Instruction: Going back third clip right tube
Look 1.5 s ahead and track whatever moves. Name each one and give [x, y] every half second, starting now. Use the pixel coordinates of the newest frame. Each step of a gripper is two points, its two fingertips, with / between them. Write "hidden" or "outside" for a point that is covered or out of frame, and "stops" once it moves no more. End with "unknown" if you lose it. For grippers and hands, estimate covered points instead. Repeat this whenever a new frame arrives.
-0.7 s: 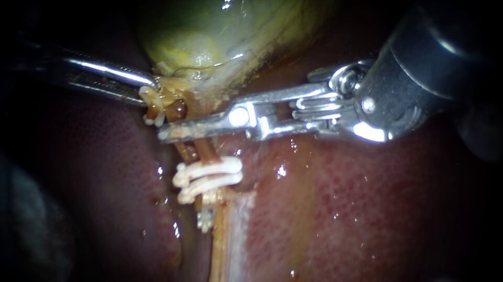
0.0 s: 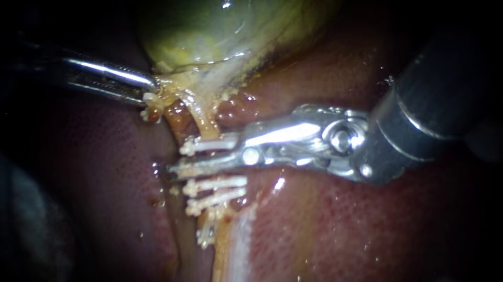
right gripper: [191, 135]/[169, 171] [222, 127]/[209, 174] [265, 129]/[263, 184] [293, 132]/[297, 190]

